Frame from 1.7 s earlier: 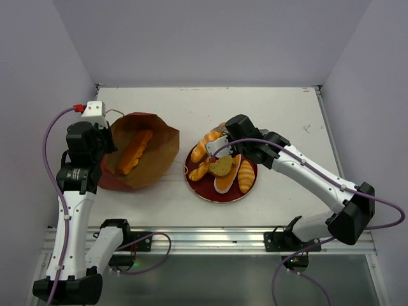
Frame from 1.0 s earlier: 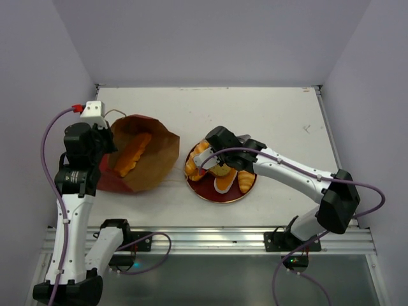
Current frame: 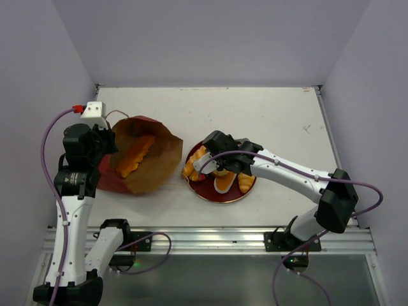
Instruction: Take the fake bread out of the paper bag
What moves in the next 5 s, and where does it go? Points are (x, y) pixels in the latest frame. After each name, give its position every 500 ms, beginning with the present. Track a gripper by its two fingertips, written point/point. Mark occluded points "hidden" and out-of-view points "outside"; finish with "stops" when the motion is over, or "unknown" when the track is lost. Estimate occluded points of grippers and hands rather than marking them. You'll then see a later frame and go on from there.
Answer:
red paper bag: (138, 156) (139, 156) (140, 156) (144, 156) (145, 156) (145, 157) (145, 159) (146, 159) stops
large flat orange bread: (136, 156) (136, 156) (138, 156) (144, 156) (147, 156) (149, 156) (150, 158) (151, 159) stops
metal tongs: (223, 145) (229, 141) (230, 132) (213, 136) (192, 157) (182, 163) (176, 162) (174, 162) (173, 162) (172, 163) (174, 159)
robot's left gripper: (114, 133)/(114, 133) (114, 133)/(114, 133) (116, 133)/(116, 133) (122, 133)/(122, 133) (124, 133)/(124, 133) (126, 135)/(126, 135) (128, 135)/(128, 135) (130, 137)/(130, 137) (130, 137)/(130, 137) (131, 137)/(131, 137) (132, 140)/(132, 140)
robot's right gripper: (232, 146)/(227, 138) (233, 145)/(228, 136) (239, 138)/(235, 129) (223, 132)/(219, 122) (198, 162)/(192, 154) (191, 167)/(185, 159) (183, 161)/(177, 154) (179, 159)/(172, 151) (180, 159)/(173, 152) (180, 160)/(174, 154) (179, 154)/(177, 152)

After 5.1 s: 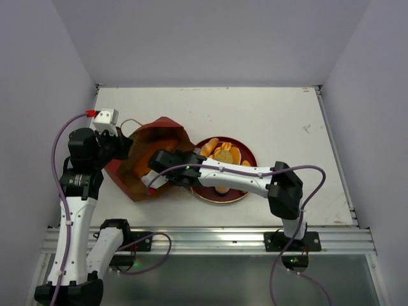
red paper bag: (149, 159) (149, 155) (146, 149) (143, 145) (141, 142) stops
large flat orange bread: (154, 159) (149, 155) (155, 166) (158, 161) (164, 152) (181, 142) (211, 145) (225, 157) (229, 162) (229, 164) (229, 167)
metal tongs: (175, 158) (179, 152) (185, 161) (192, 155) (202, 148) (222, 143) (248, 150) (255, 161) (257, 167) (256, 169) (256, 172)
robot's left gripper: (132, 140)/(132, 140) (131, 138)/(131, 138) (128, 136)/(128, 136) (125, 131)/(125, 131) (124, 127)/(124, 127) (123, 126)/(123, 126) (122, 126)/(122, 126) (122, 126)/(122, 126) (123, 126)/(123, 126) stops
robot's right gripper: (179, 154)/(178, 152) (184, 152)/(182, 148) (196, 157)/(194, 153) (208, 151)/(206, 147) (219, 145)/(218, 141) (238, 144)/(238, 138) (262, 155)/(262, 150) (266, 163)/(266, 159) (268, 169)/(268, 165) (268, 177)/(267, 168) (267, 183)/(265, 172)

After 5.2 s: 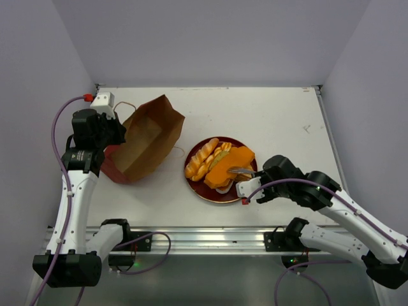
red paper bag: (142, 140) (142, 140) (142, 140) (143, 141) (146, 141) (145, 133) (139, 121) (135, 111) (135, 111) (139, 109) (143, 114)
metal tongs: (256, 173) (257, 177) (257, 178) (255, 177) (252, 176) (249, 169) (252, 154) (255, 141) (258, 138) (260, 138) (264, 138)
robot's left gripper: (125, 129)/(125, 129) (125, 129)/(125, 129) (125, 129)/(125, 129) (126, 129)/(126, 129) (125, 122)/(125, 122) (126, 112)/(126, 112) (121, 99)/(121, 99) (111, 88)/(114, 86) (107, 86)/(112, 83) (119, 87)/(119, 87) (125, 93)/(125, 93)
robot's right gripper: (268, 185)/(265, 173) (269, 188)/(267, 176) (271, 191)/(268, 178) (270, 188)/(267, 174) (267, 182)/(265, 168) (260, 176)/(260, 163) (257, 167)/(258, 154) (260, 150)/(265, 139) (261, 146)/(266, 135) (262, 147)/(268, 136) (266, 146)/(272, 136)

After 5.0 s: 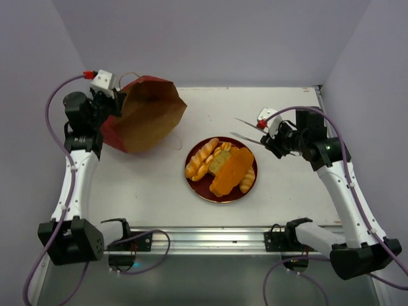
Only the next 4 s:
red paper bag: (143, 115) (143, 110) (143, 105) (137, 108) (143, 110) stops
metal tongs: (264, 138) (264, 140) (264, 142) (269, 138) (278, 131) (281, 131) (282, 138) (284, 142) (284, 142)
robot's left gripper: (125, 93)/(125, 93) (136, 117)/(136, 117) (118, 78)/(118, 78) (115, 94)/(117, 93) (106, 91)/(117, 85) (99, 81)/(114, 74) (101, 90)/(119, 87) (118, 113)/(138, 115) (119, 127)/(140, 131)
robot's right gripper: (266, 146)/(272, 136) (266, 150)/(272, 140) (266, 150)/(272, 140) (268, 146)/(275, 137) (275, 136)/(283, 131) (277, 132)/(285, 130) (278, 147)/(288, 145) (286, 139)/(307, 133) (302, 126)/(330, 123)

